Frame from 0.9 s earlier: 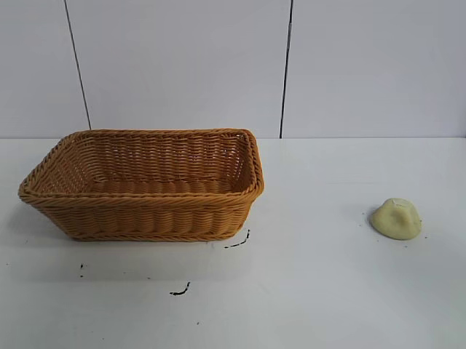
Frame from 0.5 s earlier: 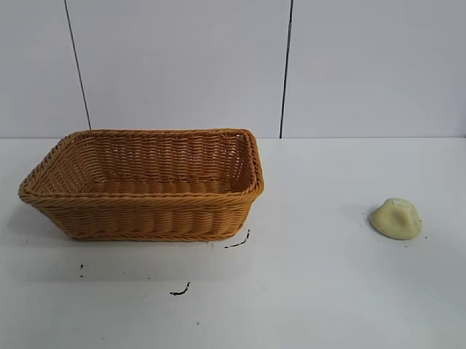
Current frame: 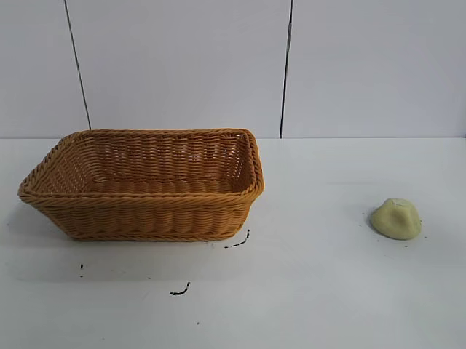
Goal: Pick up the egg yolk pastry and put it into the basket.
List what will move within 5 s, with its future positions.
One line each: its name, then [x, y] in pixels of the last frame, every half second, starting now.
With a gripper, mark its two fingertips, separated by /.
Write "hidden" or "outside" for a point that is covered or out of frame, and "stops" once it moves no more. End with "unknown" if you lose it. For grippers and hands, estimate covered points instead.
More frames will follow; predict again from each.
pale yellow egg yolk pastry: [396, 219] [396, 219] [396, 219] [396, 219] [396, 219] [397, 217] [399, 212] [411, 155] [402, 99] [324, 70] [205, 106]
robot's right gripper: outside outside [419, 107]/[462, 111] [399, 149]/[437, 149] [380, 188]/[416, 186] [373, 223]/[408, 222] [387, 225]/[398, 224] [398, 172]/[405, 172] [398, 92]/[406, 92] [316, 69]/[323, 68] [186, 114]/[193, 113]

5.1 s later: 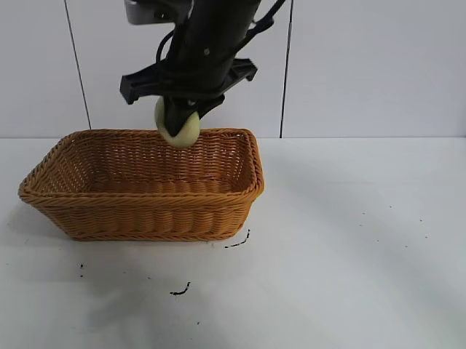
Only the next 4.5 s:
pale yellow egg yolk pastry: [177, 122] [169, 182] [166, 186] stops
robot's right gripper: [167, 132]/[174, 130] [159, 186]/[167, 184] [141, 174]/[176, 165] [136, 106]/[174, 101] [263, 99]/[296, 96] [354, 102]/[389, 102] [376, 93]/[414, 94] outside outside outside

